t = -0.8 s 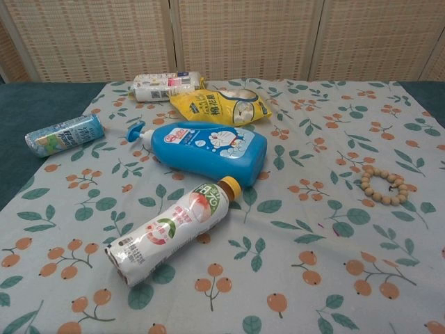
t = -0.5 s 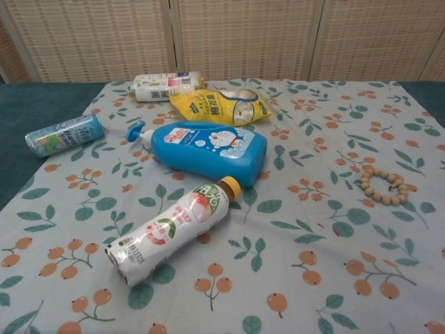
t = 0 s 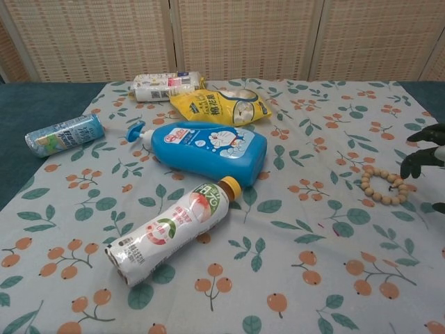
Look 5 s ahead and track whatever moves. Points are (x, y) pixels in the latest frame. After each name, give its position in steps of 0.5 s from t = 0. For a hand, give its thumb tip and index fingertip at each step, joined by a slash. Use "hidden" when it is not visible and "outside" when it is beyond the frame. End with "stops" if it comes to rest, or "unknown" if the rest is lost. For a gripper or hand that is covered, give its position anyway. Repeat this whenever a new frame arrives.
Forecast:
wooden bead bracelet: (385, 186) (385, 186) (383, 188) (358, 168) (343, 133) (333, 138) (313, 163) (309, 174) (318, 177) (325, 174) (314, 173)
five-fingered robot hand: (434, 207)/(404, 177) (407, 208)/(392, 190) (390, 208)/(382, 195) (367, 169)/(367, 170) (350, 119)/(347, 131) (353, 109)/(326, 124) (341, 128)/(305, 145) (331, 140)/(306, 157) (335, 144)/(321, 161) (338, 152)/(321, 159) (327, 164)/(286, 159)

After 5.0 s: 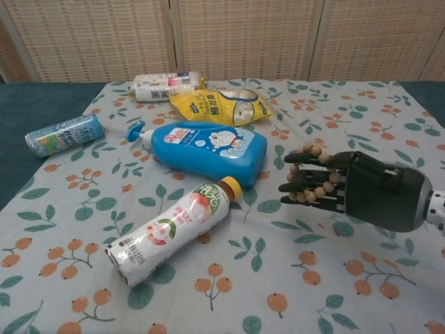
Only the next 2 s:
wooden bead bracelet: (314, 173) (311, 177) (340, 154) (382, 169) (397, 177)
five-fingered robot hand: (327, 164)/(286, 159) (327, 174)/(282, 166) (359, 174)/(325, 182) (401, 197)/(389, 198) (408, 217)/(421, 210)

